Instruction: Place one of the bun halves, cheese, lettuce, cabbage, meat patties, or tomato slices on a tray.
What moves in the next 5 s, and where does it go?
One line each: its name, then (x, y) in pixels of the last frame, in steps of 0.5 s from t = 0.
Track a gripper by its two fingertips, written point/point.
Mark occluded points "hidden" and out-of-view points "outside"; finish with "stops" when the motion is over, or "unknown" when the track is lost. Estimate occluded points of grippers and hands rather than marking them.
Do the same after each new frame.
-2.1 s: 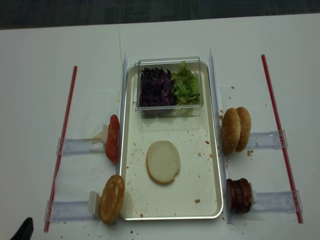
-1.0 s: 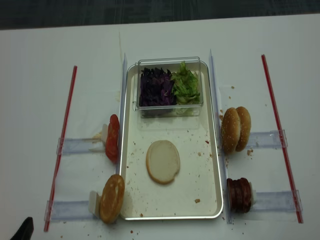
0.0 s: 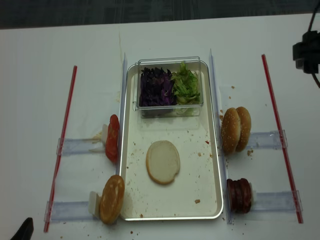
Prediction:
right gripper: (306, 73)/(319, 73) (275, 64)/(300, 63) (264, 62)/(290, 60) (243, 68)/(268, 64) (218, 76)/(240, 68) (193, 94)/(210, 82) (187, 98)/(202, 85) (182, 90)/(200, 78) (179, 90)/(198, 79) (181, 95)/(196, 86) (184, 95)/(193, 90)

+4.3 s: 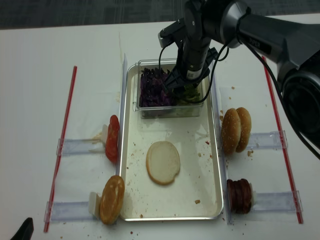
green lettuce leaf: (186, 85) (187, 86) (187, 88) (188, 85) (188, 79) (188, 73) (188, 64) (186, 62) (178, 72) (174, 101) (182, 133)
right gripper: (180, 94)/(198, 84) (183, 95)/(194, 88) (185, 95)/(191, 92) (186, 90)/(190, 88) (186, 82)/(190, 80) (186, 73)/(189, 72) (185, 65)/(188, 63) (184, 64)/(187, 62) (175, 72)/(178, 71) (170, 100)/(173, 98) (178, 131)/(181, 129)

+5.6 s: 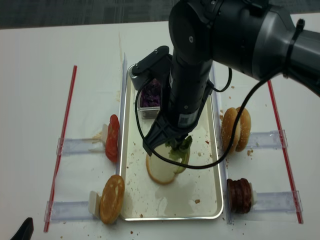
green lettuce leaf: (179, 151) (172, 158) (169, 159) (167, 160) (166, 160) stops
right gripper: (174, 149)/(178, 146) (168, 158)/(171, 156) (165, 161)/(169, 159) (163, 163)/(166, 161) (159, 168)/(167, 160) (156, 173)/(171, 157) (152, 178)/(174, 153) (153, 179)/(176, 150) (153, 172)/(175, 141) (149, 142)/(174, 112) (149, 128)/(175, 98)

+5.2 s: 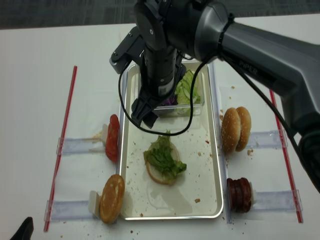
right gripper: (150, 127)/(175, 97) (183, 90)/(210, 65) (225, 67)/(254, 52) (257, 52)/(288, 44) (268, 47)/(300, 41) (277, 49)/(308, 44) (295, 71)/(317, 66) outside outside outside outside

